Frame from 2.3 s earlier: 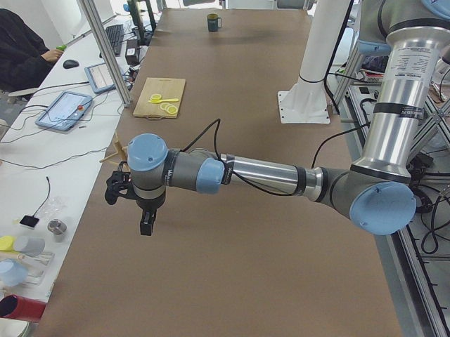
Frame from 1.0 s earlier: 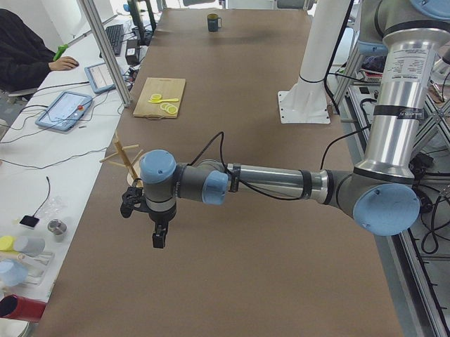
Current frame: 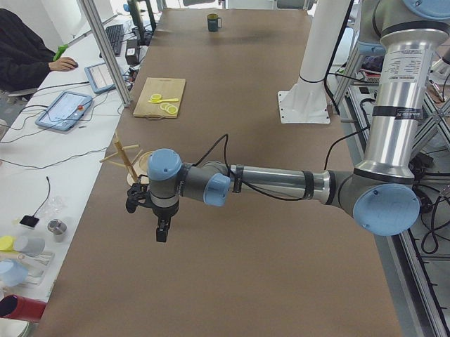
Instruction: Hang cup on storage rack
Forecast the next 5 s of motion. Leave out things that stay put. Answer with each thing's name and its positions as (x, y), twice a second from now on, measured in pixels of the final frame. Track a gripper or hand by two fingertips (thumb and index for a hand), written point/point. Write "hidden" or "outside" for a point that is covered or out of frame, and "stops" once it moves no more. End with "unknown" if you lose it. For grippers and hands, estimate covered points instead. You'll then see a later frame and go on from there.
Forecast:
dark teal mug with yellow interior: (213, 22) (213, 22) (213, 22) (213, 22) (213, 22) (213, 22) (210, 22) (205, 22) (202, 34) (199, 45) (200, 59)
human hand on the right: outside outside outside outside outside (74, 35)/(80, 34) (89, 33)/(96, 32) (110, 30)/(117, 29) outside outside outside
robot's left gripper: (163, 239)/(169, 215) (162, 237)/(168, 213) (164, 232)/(169, 208) (164, 229)/(169, 205) stops
robot's right gripper: (219, 7)/(222, 2) (216, 9)/(218, 4) (212, 12)/(212, 6) (211, 13)/(211, 7) (212, 16)/(212, 10) (212, 18)/(212, 13) (212, 17)/(212, 17) (202, 14)/(202, 13) (191, 16)/(192, 16) (195, 32)/(195, 32) (203, 55)/(203, 55)

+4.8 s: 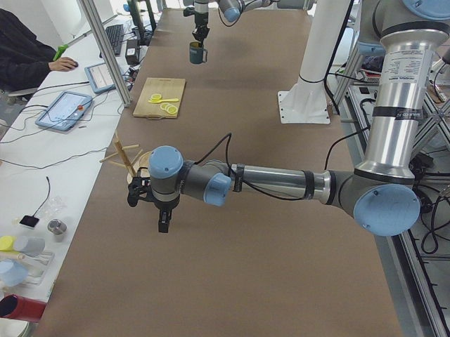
dark teal mug with yellow interior: (197, 53) (207, 70) (212, 82) (214, 90) (215, 96) (216, 99) stops
human hand on the left: (71, 61)/(77, 64) (71, 61)/(77, 64) (71, 61)/(77, 64) (71, 61)/(77, 64) (71, 61)/(77, 64) (71, 61)/(77, 64) (71, 61)/(77, 64) (70, 61)/(76, 65) (68, 59)/(74, 63) (66, 57)/(71, 62) (63, 56)/(68, 61)
robot's left gripper: (165, 228)/(169, 204) (166, 229)/(170, 205) (166, 229)/(170, 205) (166, 230)/(170, 206) (166, 230)/(170, 205) (166, 230)/(170, 206) (163, 219)/(168, 195) (169, 170)/(176, 149) (174, 128)/(187, 112) (186, 109)/(199, 98) (205, 105)/(217, 96)
robot's right gripper: (199, 47)/(200, 47) (210, 67)/(211, 66) (218, 81)/(219, 81) (219, 89)/(219, 89) (219, 92)/(220, 92) (220, 95)/(221, 94) (211, 89)/(222, 86) (201, 69)/(213, 66) (197, 57)/(207, 53) (197, 52)/(206, 47) (195, 51)/(203, 45)

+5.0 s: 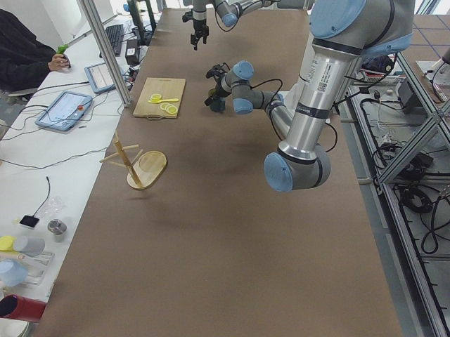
dark teal mug with yellow interior: (217, 100) (217, 100) (217, 100) (217, 100) (217, 100) (214, 99) (202, 93) (189, 88) (176, 82) (154, 87) (135, 92)
robot's left gripper: (204, 105)/(216, 96) (217, 109)/(227, 101) (223, 113)/(233, 105) (222, 109)/(232, 101) (221, 108)/(229, 102) (217, 108)/(224, 102) (218, 106)/(221, 104) (211, 94)/(214, 92) (186, 89)/(188, 86) (165, 96)/(165, 92) (148, 93)/(146, 89)

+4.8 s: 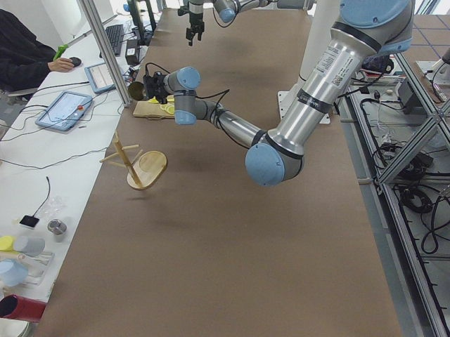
dark teal mug with yellow interior: (139, 91) (128, 94) (116, 98) (119, 103) (120, 107) (121, 112) (121, 116) (122, 120) (123, 124) (124, 129) (121, 133)
robot's left gripper: (153, 94)/(153, 90) (138, 93)/(136, 88) (129, 96)/(126, 92) (129, 100)/(127, 97) (133, 104)/(131, 101) (134, 109)/(131, 106) (132, 112)/(129, 109) (132, 114)/(130, 112) (135, 119)/(132, 117) (135, 123)/(132, 121) (135, 127)/(132, 125)

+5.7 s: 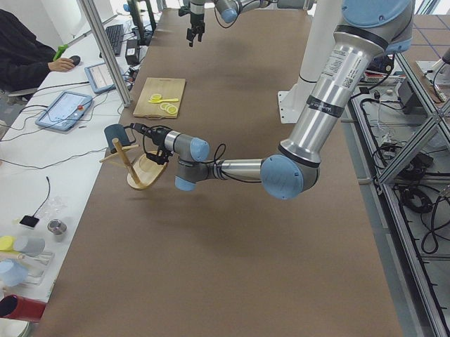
robot's left gripper: (137, 129)/(132, 126) (143, 132)/(130, 123) (144, 124)/(130, 115) (137, 114)/(122, 102) (115, 109)/(99, 88) (103, 119)/(93, 90) (101, 156)/(101, 126) (114, 188)/(120, 161) (114, 212)/(125, 186) (115, 242)/(129, 219) (132, 253)/(144, 229)
robot's right gripper: (191, 48)/(198, 43) (190, 48)/(198, 43) (190, 48)/(198, 43) (191, 49)/(199, 44) (191, 45)/(198, 39) (194, 36)/(199, 30) (199, 28)/(202, 21) (206, 17)/(208, 10) (215, 12)/(215, 5) (222, 11)/(221, 4) (221, 10)/(221, 4)

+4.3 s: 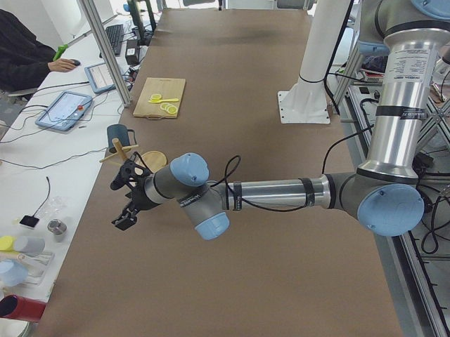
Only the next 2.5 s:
robot's left gripper: (114, 226)/(127, 202) (122, 253)/(135, 229) (148, 249)/(157, 224) (167, 238)/(173, 214) (169, 237)/(175, 213) (170, 236)/(176, 212)

